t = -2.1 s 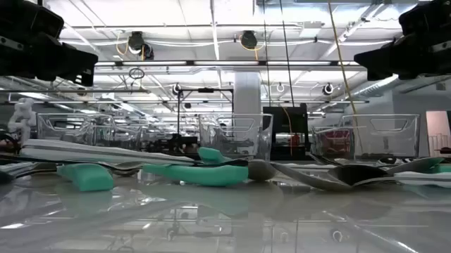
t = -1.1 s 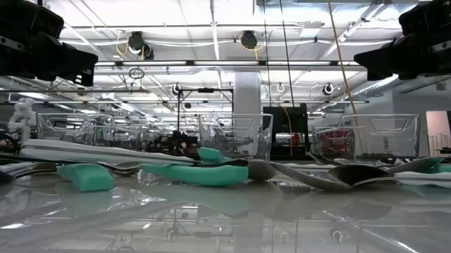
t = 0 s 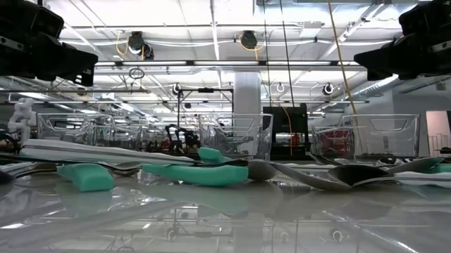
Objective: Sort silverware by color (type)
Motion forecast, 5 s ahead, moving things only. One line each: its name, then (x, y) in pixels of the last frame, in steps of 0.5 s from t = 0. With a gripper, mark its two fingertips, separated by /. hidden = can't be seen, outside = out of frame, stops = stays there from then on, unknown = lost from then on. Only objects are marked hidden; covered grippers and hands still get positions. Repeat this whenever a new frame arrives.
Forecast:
robot's left gripper: (97, 60)/(97, 60) (97, 60)/(97, 60) (98, 59)/(98, 59) (99, 59)/(98, 59) (99, 59)/(99, 59) (99, 59)/(99, 59) (99, 61)/(99, 61) (107, 66)/(106, 66) (101, 57)/(101, 57) outside (132, 18)/(132, 18)
robot's right gripper: (357, 69)/(356, 70) (357, 69)/(356, 70) (357, 69)/(356, 70) (357, 48)/(356, 48) (343, 17)/(343, 18) outside outside (310, 26)/(309, 26) (334, 64)/(333, 64) (337, 80)/(336, 80) (332, 88)/(331, 88)

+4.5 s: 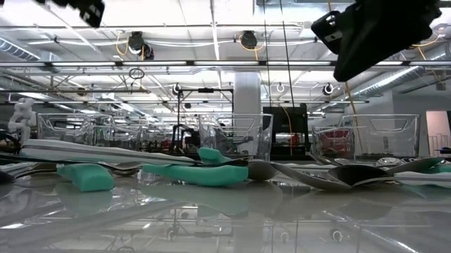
small metal spoon: (354, 172) (354, 172) (354, 172) (354, 172) (354, 172) (354, 173) (338, 173) (332, 172) (329, 160) (327, 115) (303, 70)
large silver spoon: (373, 169) (373, 169) (373, 169) (373, 169) (373, 169) (373, 169) (369, 169) (361, 169) (345, 168) stops
robot's left gripper: outside (132, 18)/(132, 18) (184, 25)/(184, 25) (230, 40)/(230, 40) (241, 53)/(241, 53) stops
robot's right gripper: (337, 80)/(336, 80) (332, 88)/(331, 88) (333, 91)/(332, 92) (348, 122)/(340, 122) (367, 169)/(334, 159) (355, 181)/(325, 171) (344, 179)/(332, 176) (340, 178)/(336, 177) (342, 170)/(338, 168) (361, 123)/(358, 123) (315, 84)/(315, 84)

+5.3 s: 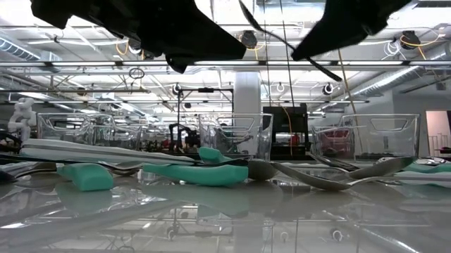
small metal spoon: (287, 43) (279, 20) (278, 14) (282, 13) (308, 5) (334, 3) (310, 11) hidden (291, 15) (288, 17) (288, 17)
robot's left gripper: (244, 53)/(244, 52) (242, 44)/(247, 35) (277, 55)/(292, 49) (271, 57)/(291, 57) (278, 39)/(299, 38) (191, 27)/(203, 27) (245, 49)/(258, 37) (284, 55)/(303, 51) (282, 66)/(300, 63) (292, 60)/(311, 57) (294, 57)/(312, 53)
robot's right gripper: (291, 57)/(292, 57) (279, 35)/(280, 36) (274, 26)/(275, 28) (274, 26)/(275, 28) outside outside (304, 27)/(305, 28) (290, 27)/(290, 28) (285, 22)/(286, 23) (285, 29)/(285, 30) (285, 27)/(285, 28)

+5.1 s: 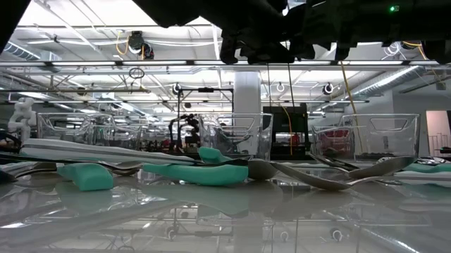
small metal spoon: (288, 17) (292, 15) (301, 13) (307, 13) (335, 11) (335, 11) (335, 12) (333, 15) (332, 26) (330, 36) (331, 53)
robot's left gripper: (293, 57)/(312, 54) (298, 56)/(302, 56) (299, 54)/(299, 54) (310, 40)/(310, 40) (340, 45)/(341, 45) (345, 39)/(346, 39) (344, 40)/(344, 40) (337, 51)/(345, 45) (301, 74)/(314, 68) (269, 49)/(277, 43) (258, 60)/(265, 56)
robot's right gripper: (285, 28)/(285, 29) (285, 29)/(285, 30) (285, 28)/(287, 33) (304, 26)/(301, 36) (324, 22)/(316, 35) outside/(326, 9) outside outside (321, 10)/(321, 10) (316, 10)/(316, 10) (331, 64)/(331, 64)

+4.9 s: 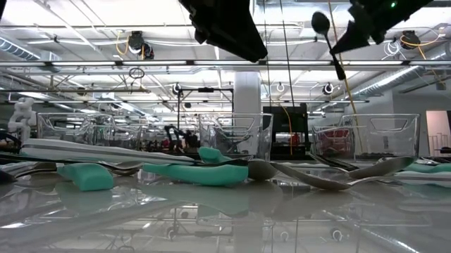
small metal spoon: (329, 45) (337, 86) (342, 119) (338, 135) (338, 136) (339, 144) (341, 152) (342, 155) stops
robot's left gripper: (258, 60)/(265, 56) (258, 68)/(265, 64) (264, 69)/(272, 66) (264, 69)/(271, 66) (264, 69)/(271, 66) (264, 69)/(271, 66) (264, 69)/(271, 66) (264, 69)/(272, 66) (263, 70)/(271, 67) (252, 80)/(260, 77) (237, 101)/(247, 98)
robot's right gripper: (330, 54)/(330, 54) (342, 95)/(342, 95) (344, 124)/(344, 124) (342, 141)/(342, 141) (344, 143)/(344, 143) (344, 143)/(350, 144) (336, 117)/(342, 118) (339, 78)/(340, 84) (334, 80)/(331, 84) (345, 111)/(340, 113) (363, 134)/(358, 134)

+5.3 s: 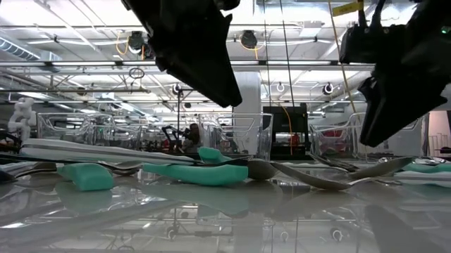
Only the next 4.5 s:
long metal spoon: (370, 166) (371, 166) (371, 166) (371, 166) (358, 148) (337, 119) (336, 69) (340, 34) (337, 21) (331, 15)
robot's left gripper: (229, 103)/(238, 102) (227, 100)/(238, 96) (240, 91)/(252, 85) (248, 85)/(261, 78) (248, 85)/(261, 78) (262, 72)/(276, 63) (241, 88)/(256, 86) (299, 75)/(320, 68) (307, 67)/(353, 44) (325, 54)/(372, 25)
robot's right gripper: (368, 147)/(363, 146) (380, 166)/(375, 163) (388, 176)/(384, 173) (377, 176)/(377, 175) (356, 158)/(356, 158) (313, 119)/(313, 119) (310, 59)/(310, 59) (313, 18)/(313, 19) outside outside

